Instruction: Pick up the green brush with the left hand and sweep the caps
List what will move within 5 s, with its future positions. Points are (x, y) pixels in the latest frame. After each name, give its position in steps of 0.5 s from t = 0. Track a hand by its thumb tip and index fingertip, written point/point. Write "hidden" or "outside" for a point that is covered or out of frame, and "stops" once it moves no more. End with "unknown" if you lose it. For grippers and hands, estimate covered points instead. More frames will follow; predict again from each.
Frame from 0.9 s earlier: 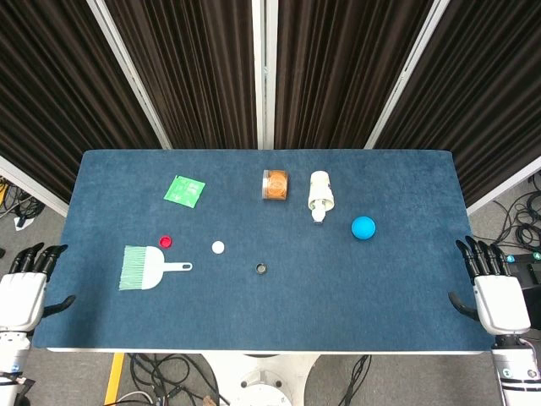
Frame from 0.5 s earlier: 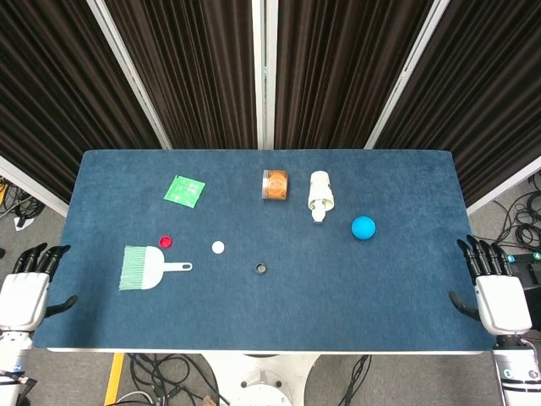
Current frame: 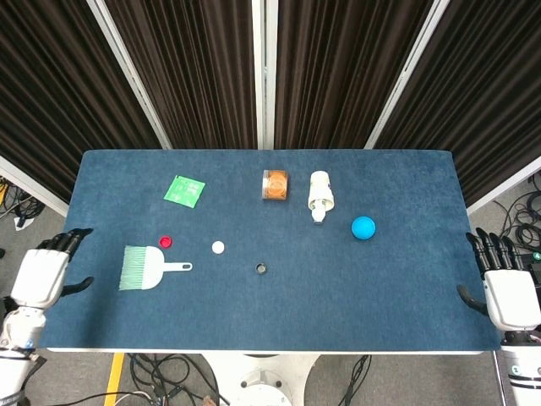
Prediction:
green brush: (152, 267) (152, 267) (152, 267) (152, 267) (152, 267) (153, 269) (149, 251) (150, 233) (161, 229) (179, 234) (211, 244)
white bottle cap: (218, 247) (218, 247) (218, 247) (218, 247) (218, 247) (218, 247) (218, 247) (218, 247) (218, 247) (218, 247) (230, 249)
left robot hand: (93, 279)/(92, 230) (157, 267)/(166, 231) (176, 276)/(188, 246) (176, 278)/(189, 251) (173, 276)/(184, 253) (172, 276)/(183, 254) (163, 253)/(168, 233) (160, 229)/(159, 213) (170, 221)/(168, 208) (189, 226)/(186, 212) (221, 236)/(220, 221)
right robot hand: (459, 287)/(467, 233) (471, 277)/(480, 222) (468, 279)/(477, 225) (467, 280)/(477, 226) (470, 282)/(480, 227) (469, 283)/(479, 229) (470, 284)/(481, 230) (472, 286)/(484, 231) (472, 288)/(485, 233) (473, 289)/(487, 234) (478, 290)/(492, 235)

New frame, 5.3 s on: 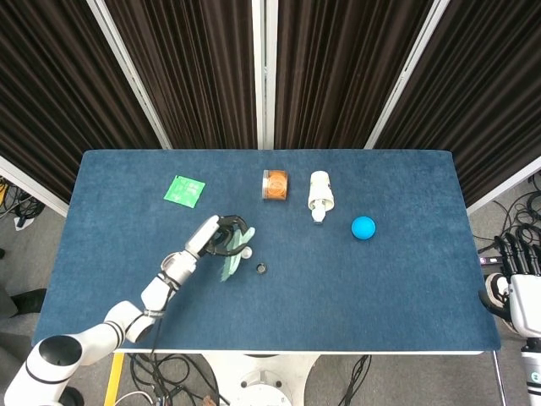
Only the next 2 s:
green brush: (235, 253) (240, 246) (253, 251) (243, 252) (246, 255)
white bottle cap: (246, 252) (247, 252) hidden (256, 258) hidden
left robot hand: (247, 245)/(247, 230) (252, 237)/(251, 223) (265, 243)/(265, 228) (255, 244)/(255, 229) (260, 249)/(260, 234)

